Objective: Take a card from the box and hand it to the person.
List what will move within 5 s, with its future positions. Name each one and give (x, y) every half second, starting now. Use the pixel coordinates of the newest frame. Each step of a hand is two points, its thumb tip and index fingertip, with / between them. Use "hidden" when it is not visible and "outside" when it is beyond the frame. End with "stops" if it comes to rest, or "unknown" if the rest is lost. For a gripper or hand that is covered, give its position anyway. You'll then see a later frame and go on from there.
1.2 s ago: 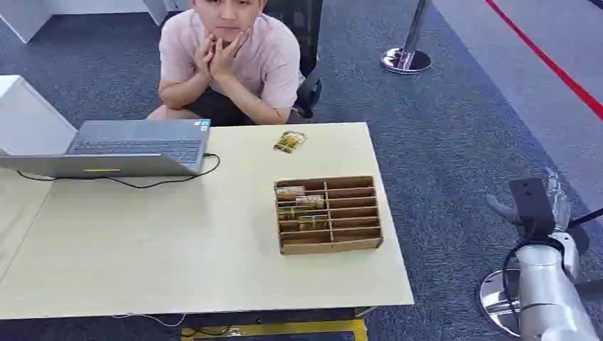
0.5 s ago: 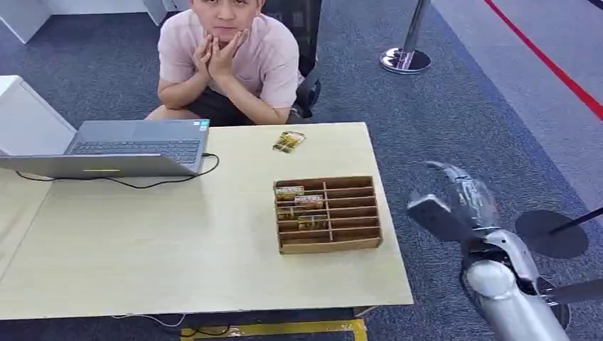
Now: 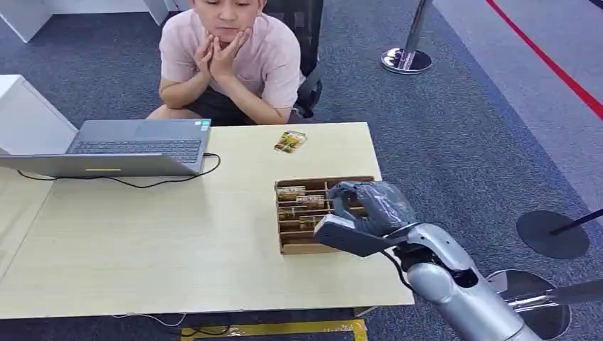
robot hand: (336, 197)/(329, 195) (316, 209)/(313, 195) (308, 218)/(304, 191) (312, 220)/(306, 194) (314, 221)/(309, 200) (317, 221)/(312, 203) (320, 220)/(315, 205) (320, 221)/(315, 208) (319, 223)/(314, 210) stops
human hand on the left: (213, 43)/(209, 33) (213, 43)/(209, 33) (213, 43)/(209, 34) (213, 44)/(209, 35) (213, 44)/(209, 35) (213, 44)/(209, 35) (213, 44)/(209, 35) (213, 44)/(209, 35) (213, 44)/(208, 35) (210, 44)/(205, 35) (204, 44)/(197, 34)
human hand on the right: (236, 46)/(251, 29) (235, 46)/(250, 29) (235, 46)/(249, 29) (236, 46)/(250, 29) (236, 46)/(250, 29) (236, 46)/(250, 29) (236, 46)/(250, 29) (236, 46)/(250, 29) (236, 46)/(250, 29) (235, 45)/(245, 28) (233, 42)/(233, 26)

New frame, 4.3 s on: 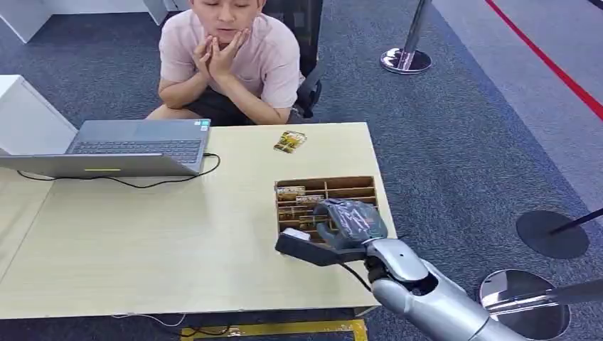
yellow-green printed card: (313, 223) (313, 223) (313, 223) (312, 223) (312, 223) (318, 212) (329, 193) (340, 174) (322, 165) (297, 158) (272, 151)
robot hand: (318, 224)/(314, 212) (318, 225)/(313, 213) (318, 225)/(313, 214) (314, 225)/(310, 215) (311, 224)/(308, 216) (317, 213)/(314, 206) (328, 195)/(326, 189) (340, 177)/(338, 171) (321, 168)/(319, 158) (295, 160)/(293, 147) (269, 153)/(266, 135)
human hand on the left: (213, 44)/(208, 35) (207, 44)/(200, 34) (201, 43)/(192, 34) (200, 44)/(192, 34) (199, 44)/(191, 35) (200, 43)/(193, 34) (203, 42)/(195, 32) (206, 41)/(197, 30) (206, 39)/(199, 28) (206, 37)/(200, 24) (206, 35)/(200, 21)
human hand on the right: (236, 46)/(250, 29) (234, 43)/(238, 27) (232, 40)/(226, 24) (232, 40)/(225, 24) (232, 40)/(225, 24) (234, 40)/(226, 23) (237, 38)/(229, 22) (240, 36)/(232, 20) (250, 63)/(244, 54) (263, 98)/(259, 97) (275, 132)/(273, 140)

